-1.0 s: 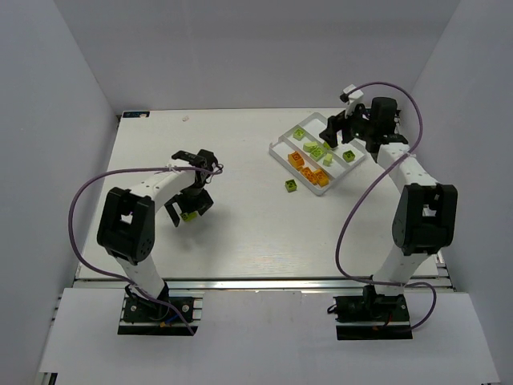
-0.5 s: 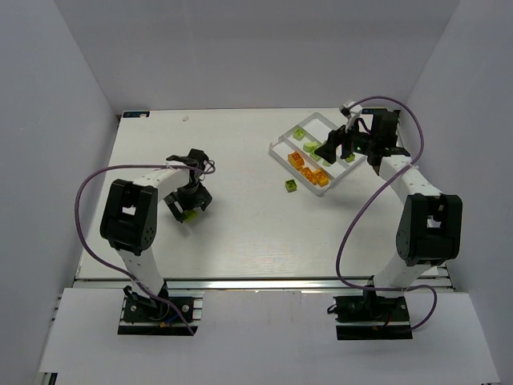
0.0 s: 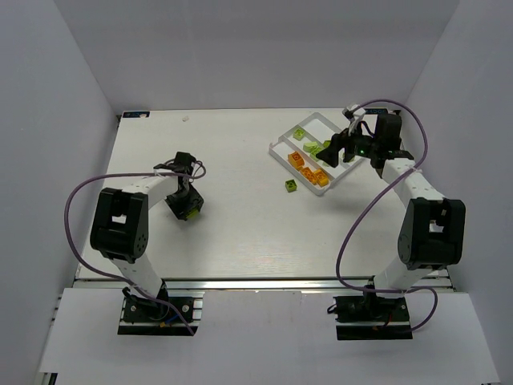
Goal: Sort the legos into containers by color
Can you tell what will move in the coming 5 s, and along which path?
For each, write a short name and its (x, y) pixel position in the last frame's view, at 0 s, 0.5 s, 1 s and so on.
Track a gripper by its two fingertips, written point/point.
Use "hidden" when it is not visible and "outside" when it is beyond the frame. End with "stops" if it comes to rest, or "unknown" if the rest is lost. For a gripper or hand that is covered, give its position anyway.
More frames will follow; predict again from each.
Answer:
lime green rectangular lego brick: (192, 213) (244, 168) (275, 147) (278, 132) (280, 133) (281, 133) (292, 131) (307, 128) (320, 127) hidden (329, 133)
robot's left gripper: (186, 218)/(198, 210) (244, 173)/(251, 166) (280, 151)/(282, 142) (284, 141)/(283, 130) (287, 142)/(285, 131) (287, 142)/(285, 130) (293, 142)/(289, 125) (282, 154)/(284, 133) (271, 153)/(287, 140) (274, 197)/(294, 192) (277, 195)/(295, 190)
robot's right gripper: (316, 154)/(330, 143) (299, 181)/(302, 169) (279, 166)/(289, 153) (278, 143)/(296, 132) (278, 136)/(288, 130) (280, 136)/(284, 133) (282, 135)/(285, 132) (304, 126)/(308, 124) (317, 129)/(322, 128) (320, 128)/(336, 122) (327, 139)/(342, 134)

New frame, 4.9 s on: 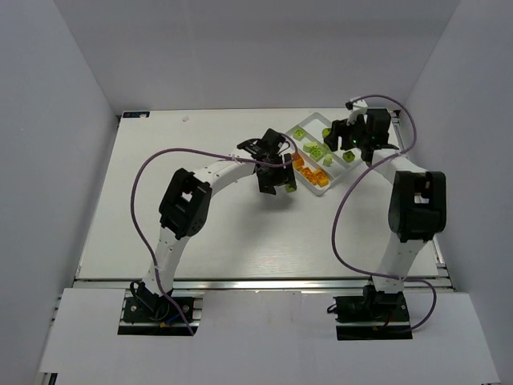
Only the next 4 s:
lime green square lego brick: (291, 186) (291, 186) (291, 186) (291, 186) (290, 185) (311, 145) (334, 143) (345, 149) (345, 149)
robot's left gripper: (277, 193)/(296, 188) (257, 197)/(278, 192) (208, 194)/(232, 185) (185, 211)/(209, 197) (187, 212)/(210, 198) (190, 209)/(213, 196) (195, 205)/(218, 192) (203, 202)/(226, 190) (210, 187)/(235, 181)
robot's right gripper: (325, 139)/(340, 134) (314, 176)/(320, 158) (302, 191)/(295, 169) (294, 192)/(285, 176) (293, 189)/(289, 182) (295, 161)/(296, 153) (348, 141)/(354, 137) (338, 144)/(355, 135) (335, 128)/(351, 123)

